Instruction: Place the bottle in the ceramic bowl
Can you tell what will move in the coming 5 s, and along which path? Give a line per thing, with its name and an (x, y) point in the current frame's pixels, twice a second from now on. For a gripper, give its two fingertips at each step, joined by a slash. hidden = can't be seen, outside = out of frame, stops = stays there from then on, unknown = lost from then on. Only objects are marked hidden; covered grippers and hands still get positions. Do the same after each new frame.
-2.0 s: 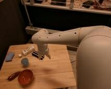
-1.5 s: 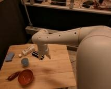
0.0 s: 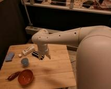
robot's right gripper: (39, 58)/(50, 57) (39, 58)/(50, 57) (37, 55)/(47, 51) (35, 52)/(42, 45) (32, 50)/(36, 43) (33, 50)/(37, 41) (31, 50)/(30, 41) (30, 53)/(24, 46) (28, 52)/(22, 45) (26, 52)/(20, 46) (25, 53)/(19, 47)

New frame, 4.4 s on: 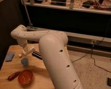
clear plastic bottle with white cap: (27, 51) (27, 51) (27, 51) (27, 51) (27, 51) (27, 51) (27, 51) (27, 51) (27, 51) (29, 49) (30, 49)
robot's right gripper: (26, 52)/(20, 45) (25, 53)/(19, 47) (26, 53)/(20, 47) (26, 53)/(21, 48) (27, 54)/(21, 48) (27, 54)/(22, 49) (27, 54)/(22, 49) (26, 53)/(23, 51) (25, 51)/(24, 51) (26, 48)/(25, 48) (26, 48)/(26, 47)

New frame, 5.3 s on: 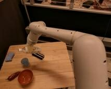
clear plastic bottle with white cap: (31, 50) (28, 56) (25, 63) (18, 70) (15, 76) (16, 78) (16, 77) (17, 77) (18, 78) (21, 78) (21, 79)
robot's right gripper: (27, 49)/(27, 49) (26, 56)/(26, 55) (19, 64)/(18, 63) (10, 72)/(10, 71) (9, 78)/(8, 77) (9, 81)/(9, 80) (13, 83)/(9, 77) (18, 84)/(8, 74) (18, 83)/(8, 74) (17, 82)/(9, 71) (22, 68)/(15, 57)

